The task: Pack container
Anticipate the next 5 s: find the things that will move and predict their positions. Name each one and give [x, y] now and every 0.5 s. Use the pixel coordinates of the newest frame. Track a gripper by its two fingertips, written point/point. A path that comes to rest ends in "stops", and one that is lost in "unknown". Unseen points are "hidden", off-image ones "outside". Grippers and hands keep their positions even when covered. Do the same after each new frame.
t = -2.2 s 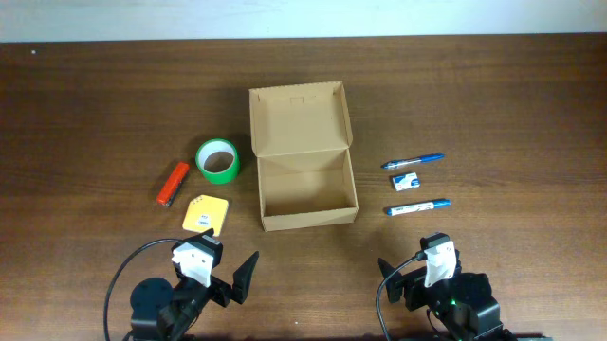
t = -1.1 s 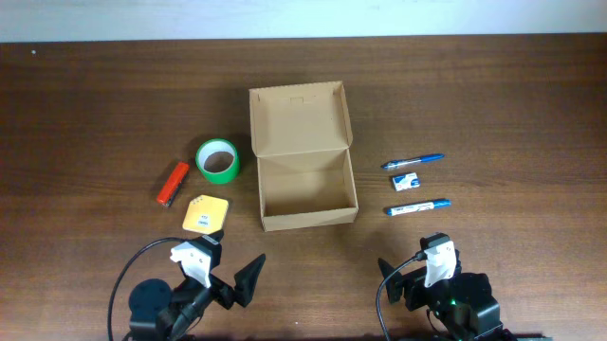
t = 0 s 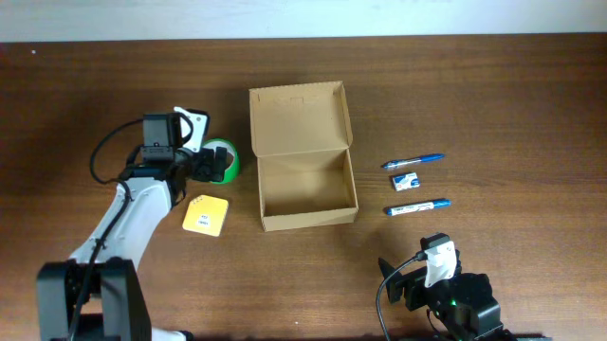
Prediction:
green tape roll: [217, 161] [217, 146] [217, 131] [292, 159] [305, 168] [319, 179] [320, 185] stops
robot's left gripper: [180, 152]/[223, 159] [199, 157]/[218, 160] [203, 144]/[204, 144] [274, 141]/[276, 141] [277, 170]/[279, 170] [309, 173]/[311, 173] [302, 173]/[317, 175] [213, 192]/[235, 194] [175, 226]/[223, 220] [188, 220]/[231, 221] [189, 218]/[228, 220]

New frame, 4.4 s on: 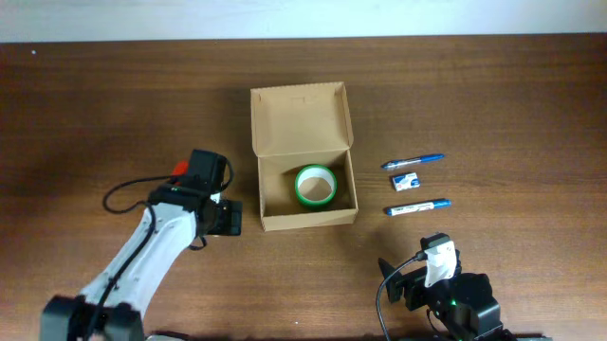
yellow notepad: [206, 215] [206, 215] [206, 215] [221, 161] [283, 174] [282, 181] [283, 181] [283, 189] [284, 196] stops
robot's left gripper: [187, 223]/[231, 224] [187, 217]/[228, 218] [196, 217]/[224, 219] [211, 158]/[241, 163] [271, 174]/[300, 173] [268, 183]/[297, 181] [264, 184]/[301, 180] [268, 183]/[299, 180] [307, 195]/[307, 195] [298, 189]/[298, 189] [295, 191]/[295, 191]

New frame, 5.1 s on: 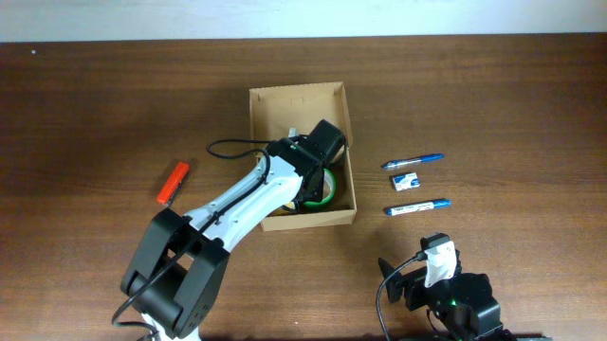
robot's left gripper: [294, 191]/[294, 191] [303, 189]/[303, 189] [321, 184]/[321, 184] [333, 185]/[333, 185] [325, 174]/[325, 174] [184, 185]/[193, 184] [129, 165]/[182, 177] [159, 175]/[196, 186] [178, 180]/[189, 184] [181, 184]/[188, 185] [278, 125]/[284, 131]

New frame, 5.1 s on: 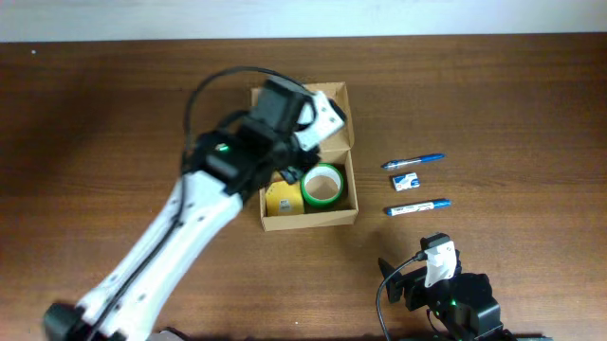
orange stapler: hidden hidden [322, 195] [319, 207] [316, 214] stops
robot's left gripper: [301, 138]/[307, 145] [324, 193]/[327, 200] [336, 195]/[337, 202] [335, 191]/[338, 212] [326, 160]/[333, 185] [257, 141]/[278, 159] [223, 162]/[269, 202] [220, 173]/[266, 215] [216, 198]/[260, 241] [207, 196]/[253, 240] [206, 196]/[253, 239]
robot's right gripper: [381, 261]/[421, 245] [381, 261]/[421, 245] [381, 261]/[421, 245] [381, 261]/[421, 245] [381, 261]/[421, 245] [382, 259]/[423, 243] [364, 266]/[393, 251] [371, 244]/[409, 230] [379, 189]/[429, 175] [402, 185]/[450, 180] [392, 178]/[435, 169]

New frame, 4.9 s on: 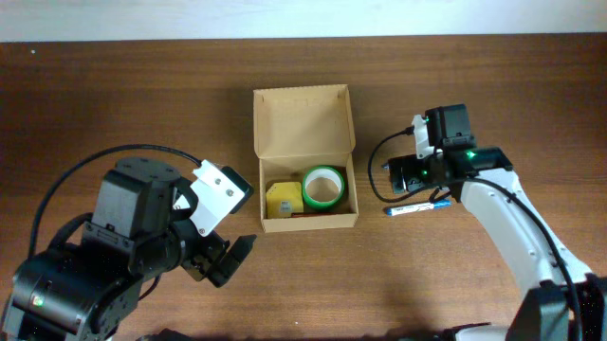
robot's right gripper: [394, 175]/[438, 168] [392, 186]/[432, 176] [387, 185]/[424, 174] [387, 187]/[419, 179] [394, 187]/[416, 182] [402, 132]/[421, 129] [314, 171]/[332, 166] [313, 185]/[338, 180] [327, 122]/[359, 119] [376, 94]/[417, 116] [397, 123]/[418, 156]

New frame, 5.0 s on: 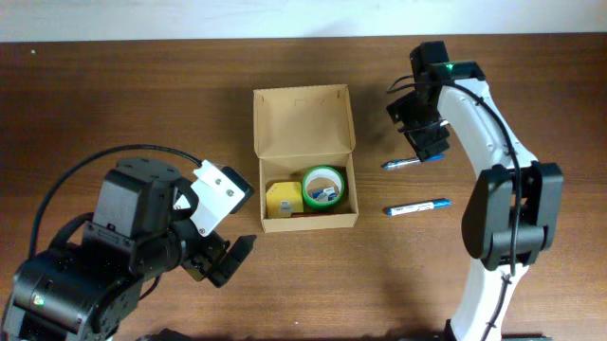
blue ballpoint pen: [413, 161] [413, 161] [413, 161] [410, 154] [423, 102] [318, 138] [315, 158] [312, 164] [309, 165] stops
robot's right gripper: [397, 123]/[418, 156] [394, 141]/[414, 170] [394, 151]/[409, 173] [403, 159]/[403, 159] [417, 110]/[417, 110] [323, 145]/[323, 145] [320, 168]/[320, 167] [321, 171]/[321, 151] [319, 152]/[323, 143] [316, 182]/[316, 182] [317, 172]/[317, 172]

